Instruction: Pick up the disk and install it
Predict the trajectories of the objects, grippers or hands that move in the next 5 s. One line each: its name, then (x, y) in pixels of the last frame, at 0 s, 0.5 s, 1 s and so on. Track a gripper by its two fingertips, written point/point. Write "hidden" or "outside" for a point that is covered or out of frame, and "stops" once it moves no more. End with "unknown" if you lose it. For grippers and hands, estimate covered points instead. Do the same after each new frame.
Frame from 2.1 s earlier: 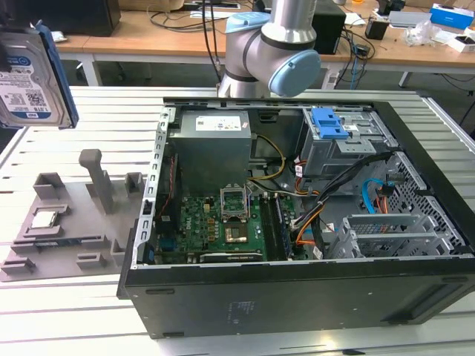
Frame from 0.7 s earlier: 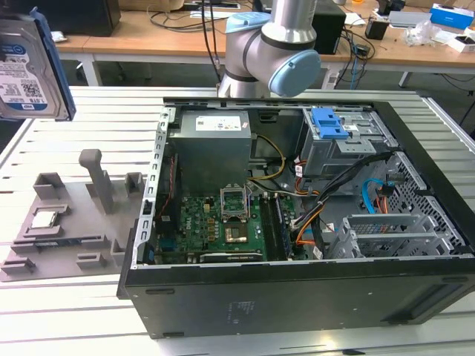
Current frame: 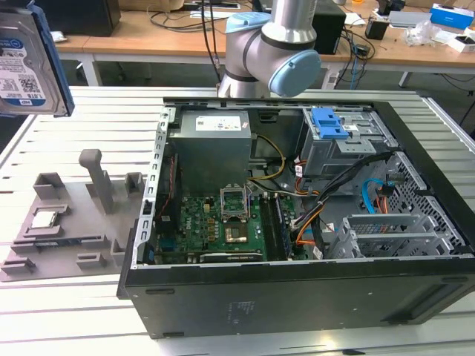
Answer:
hard disk in blue caddy: (20, 62) (17, 56) (14, 49) (10, 42) (7, 37) (5, 32) (14, 32) (25, 32) (36, 32) (50, 33) (66, 33)
black robot gripper: (0, 52)/(3, 42) outside outside outside outside outside outside outside outside (24, 14)/(32, 6) (44, 15)/(52, 7)

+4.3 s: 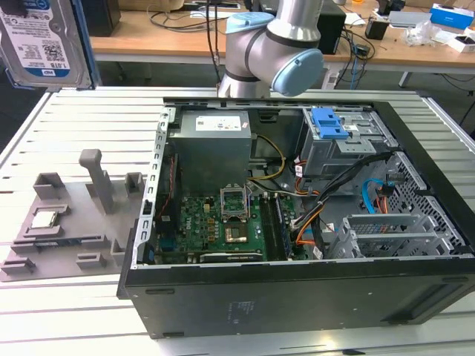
hard disk in blue caddy: (43, 33) (60, 33) (76, 33) (93, 33) (111, 32) (129, 32) (146, 31) (166, 31) (185, 31) (203, 32) (219, 32)
black robot gripper: (16, 14)/(25, 6) (36, 15)/(44, 6) (56, 15)/(63, 7) (77, 15)/(83, 7) (96, 16)/(101, 7) (116, 16)/(120, 7) (135, 16)/(138, 7) (156, 16)/(158, 8) (177, 16)/(179, 8) (197, 17)/(198, 9) (214, 17)/(214, 9)

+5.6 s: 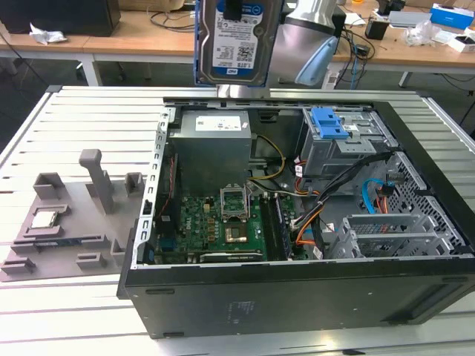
hard disk in blue caddy: (237, 33) (250, 34) (265, 34) (280, 35) (294, 35) (309, 35) (325, 36) (335, 36) (341, 36) (343, 38) (345, 40)
black robot gripper: (232, 18)/(232, 10) (247, 19)/(246, 10) (263, 19)/(261, 11) (278, 20)/(276, 12) (294, 20)/(291, 12) (310, 21)/(306, 13) (327, 22)/(323, 13) (337, 22)/(333, 14) (344, 23)/(340, 15) (346, 25)/(342, 16) (348, 27)/(343, 18)

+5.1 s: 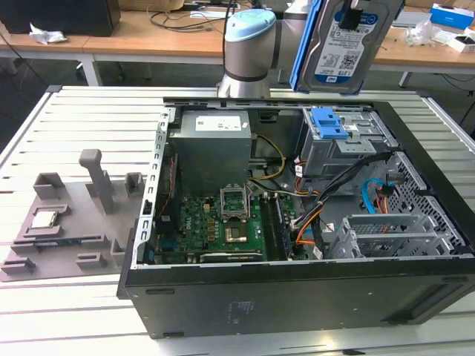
hard disk in blue caddy: (346, 40) (348, 43) (350, 45) (353, 49) (357, 53) (361, 60) (368, 68) (375, 77) (381, 87) (386, 98) (391, 106)
black robot gripper: (348, 27)/(344, 19) (350, 30)/(346, 21) (352, 33)/(348, 23) (355, 36)/(350, 27) (360, 42)/(354, 32) (366, 50)/(360, 40) (374, 60)/(367, 49) (381, 70)/(375, 59) (389, 82)/(382, 70) (396, 94)/(389, 81) (402, 103)/(394, 90)

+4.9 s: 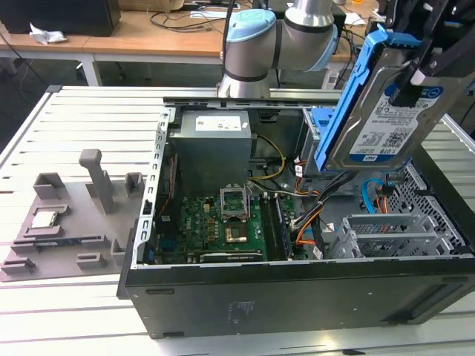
hard disk in blue caddy: (391, 106) (397, 124) (402, 140) (404, 145) (411, 148) (420, 151) (428, 154) (436, 157) (441, 158) (446, 160) (450, 161)
black robot gripper: (402, 103)/(394, 90) (409, 123)/(400, 108) (414, 140)/(406, 125) (417, 146)/(408, 130) (424, 149)/(415, 133) (433, 152)/(424, 136) (442, 154)/(432, 139) (450, 157)/(440, 141) (455, 159)/(445, 143) (459, 160)/(449, 145) (464, 162)/(453, 147)

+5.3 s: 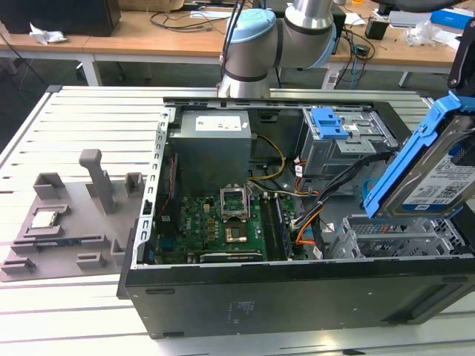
hard disk in blue caddy: (453, 162) (451, 170) (445, 174) (433, 173) (432, 173) (431, 173) (431, 173) (429, 178) (421, 187) (414, 195) (410, 202)
black robot gripper: (466, 163)/(456, 148) (464, 171)/(453, 155) (457, 175)/(447, 159) (445, 174)/(435, 159) (444, 174)/(434, 159) (443, 174)/(433, 159) (443, 174)/(433, 159) (441, 179)/(431, 164) (433, 188)/(424, 174) (426, 197)/(418, 183) (420, 204)/(412, 190)

